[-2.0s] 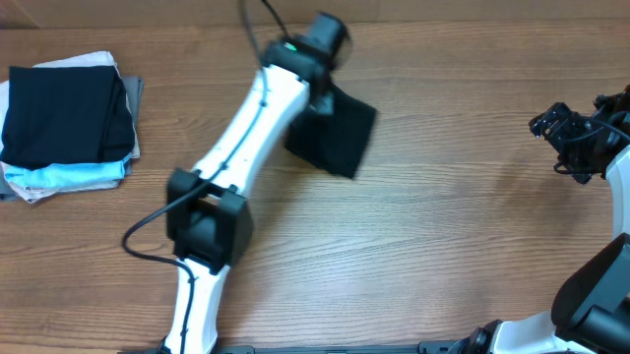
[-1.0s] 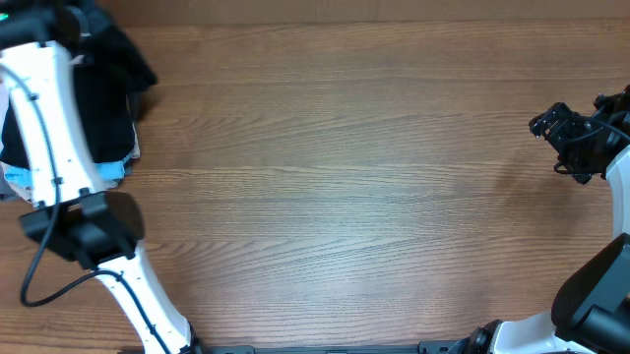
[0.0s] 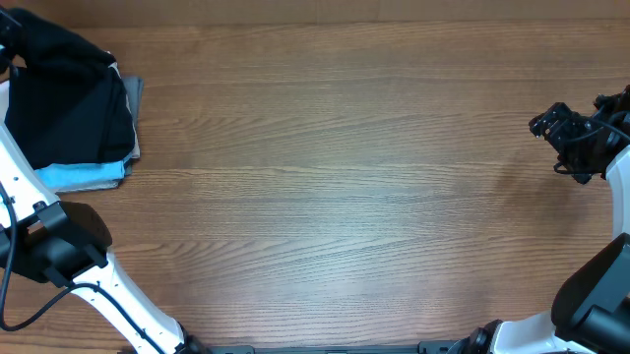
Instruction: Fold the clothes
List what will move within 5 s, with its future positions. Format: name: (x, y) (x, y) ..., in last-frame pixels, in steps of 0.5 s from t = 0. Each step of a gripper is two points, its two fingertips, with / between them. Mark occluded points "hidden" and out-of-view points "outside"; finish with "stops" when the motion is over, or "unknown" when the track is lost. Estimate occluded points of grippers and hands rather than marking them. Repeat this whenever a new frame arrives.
folded black garment: (62, 65) (63, 80) (64, 86) stops
robot's left gripper: (17, 33)/(17, 31) (17, 85)/(18, 83) outside/(10, 97) (65, 94)/(65, 93) (104, 120)/(104, 120) (59, 82)/(59, 82) (89, 125)/(89, 125) (82, 84)/(82, 84) (104, 63)/(150, 37) stops
robot's right gripper: (528, 125)/(560, 157) (528, 125)/(560, 157) (528, 125)/(560, 157) (528, 125)/(560, 157) (528, 125)/(560, 157) (528, 125)/(560, 157) (528, 125)/(560, 157) (528, 125)/(560, 157) (528, 125)/(560, 157) (528, 125)/(560, 157) (519, 105)/(557, 132)

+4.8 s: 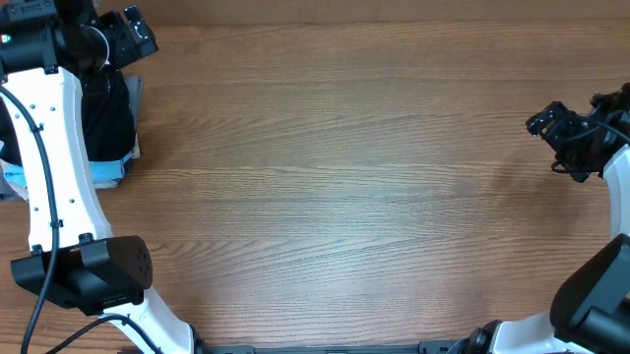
robot's right gripper: (524, 123)/(556, 154) (475, 97)/(526, 104) (476, 219)/(536, 193) (450, 217)/(503, 191) (447, 197)/(492, 189) (442, 202)/(485, 201) (441, 202)/(486, 201) (441, 202)/(486, 201) (439, 204)/(490, 199) stops

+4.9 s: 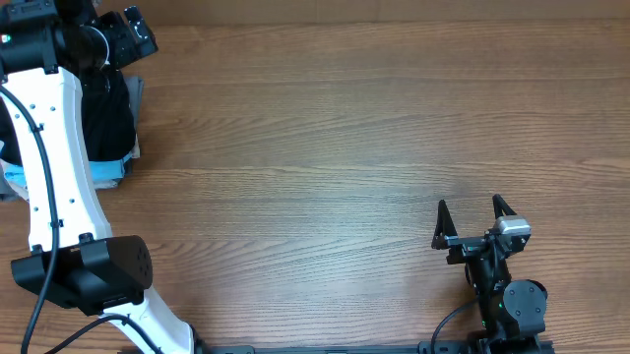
robot's left gripper: (103, 64)/(151, 37) (110, 42)/(168, 20) (92, 108)/(167, 94) (134, 193)/(193, 178) (166, 191)/(215, 184) (175, 208)/(221, 201) (175, 215)/(224, 210) (170, 209)/(223, 209) stops

